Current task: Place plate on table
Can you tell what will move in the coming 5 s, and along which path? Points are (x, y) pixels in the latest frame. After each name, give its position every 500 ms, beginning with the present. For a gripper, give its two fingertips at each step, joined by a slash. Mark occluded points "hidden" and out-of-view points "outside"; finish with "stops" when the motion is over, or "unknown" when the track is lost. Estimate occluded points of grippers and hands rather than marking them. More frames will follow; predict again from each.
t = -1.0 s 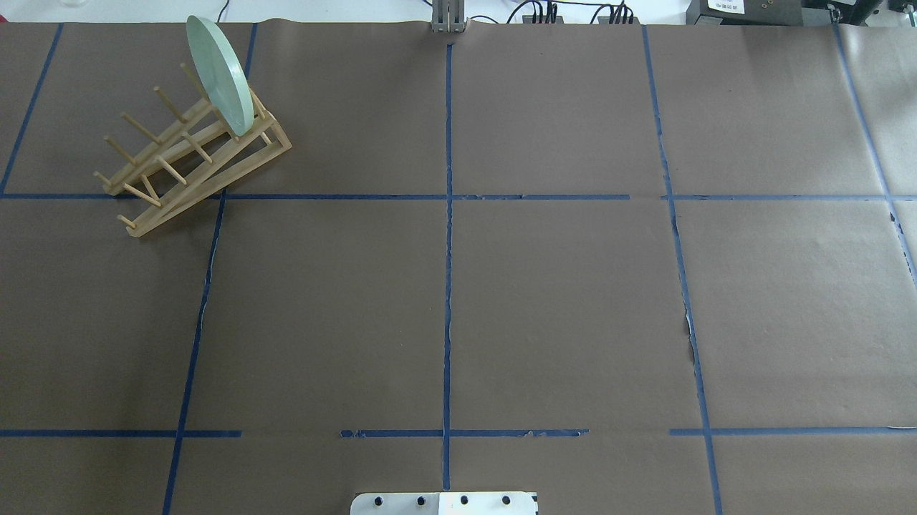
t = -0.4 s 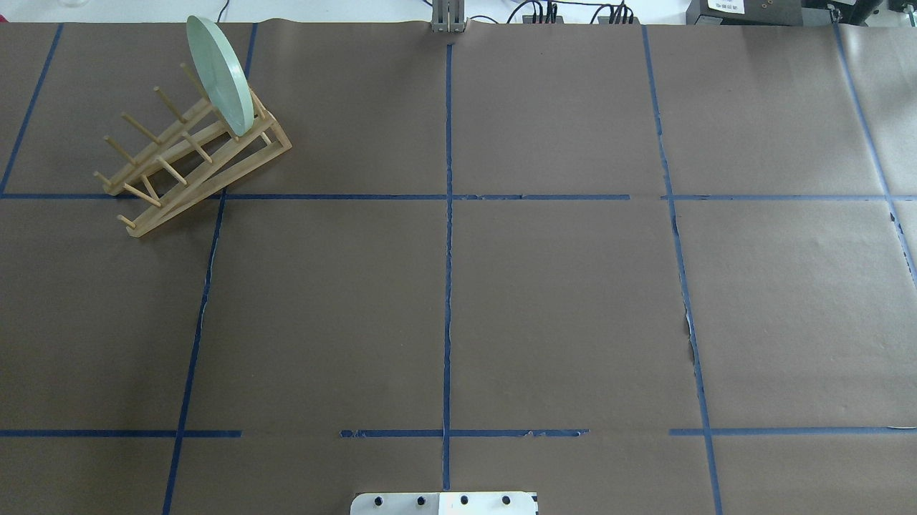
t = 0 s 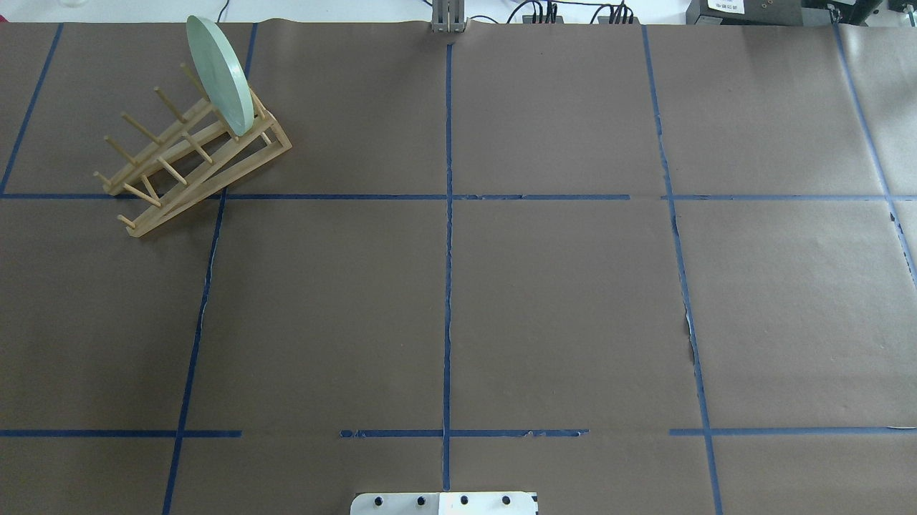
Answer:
pale green plate: (221, 76) (221, 76) (221, 76) (221, 76) (221, 76) (221, 76) (221, 76) (221, 76) (219, 74) (212, 62) (194, 26)
black robot gripper: outside outside outside outside (53, 18)/(54, 0) (141, 24)/(147, 0) (196, 37)/(206, 3) (207, 42)/(218, 10) (209, 37)/(220, 16) (208, 27)/(218, 21) outside

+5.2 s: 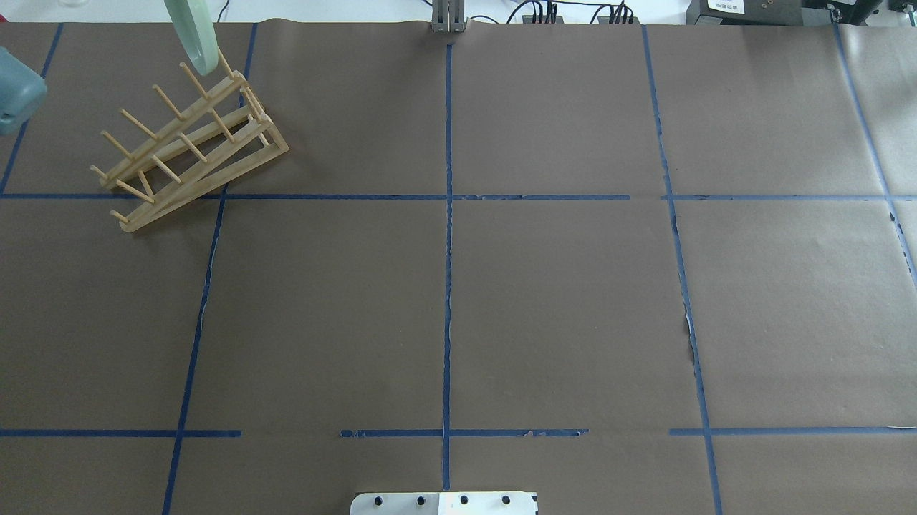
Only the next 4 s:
pale green plate: (188, 13) (206, 39) (314, 202) (337, 302) (329, 330) stops
black robot gripper: outside outside (325, 149)/(336, 143) (357, 253)/(363, 248) (325, 264)/(352, 248) (223, 192)/(286, 166) (43, 63)/(123, 57) outside outside

